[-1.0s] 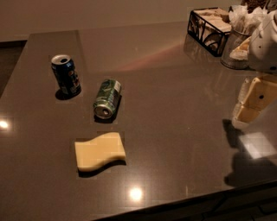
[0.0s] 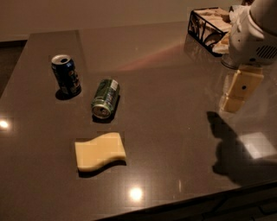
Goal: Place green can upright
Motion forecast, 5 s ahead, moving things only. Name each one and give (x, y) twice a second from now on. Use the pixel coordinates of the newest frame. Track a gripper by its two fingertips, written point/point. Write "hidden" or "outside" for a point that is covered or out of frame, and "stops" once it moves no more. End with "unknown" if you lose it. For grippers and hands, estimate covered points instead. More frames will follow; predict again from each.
green can: (106, 99) (106, 99) (107, 99) (106, 99) (106, 99) (106, 99) (108, 99) (106, 99) (107, 99) (112, 96) (119, 89)
robot gripper: (213, 50)/(224, 115) (186, 46)/(205, 107) (158, 41)/(186, 98) (131, 45)/(170, 97) (110, 56)/(157, 100) (90, 69)/(146, 103) (76, 82)/(137, 108) (76, 88)/(135, 112) (84, 95)/(131, 116) (97, 101)/(123, 113) (104, 94)/(127, 107)

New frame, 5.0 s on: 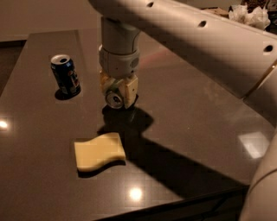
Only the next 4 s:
green can: (119, 89) (129, 80) (132, 79) (133, 79) (130, 79) (130, 82) (130, 82) (130, 83) (131, 85)
robot gripper: (104, 94)/(127, 107) (113, 78)/(133, 96) (116, 71)/(132, 91) (118, 68)/(128, 88) (121, 64)/(124, 82) (123, 65)/(123, 83) (126, 65)/(124, 82) (128, 66)/(124, 82) (129, 69)/(125, 85)

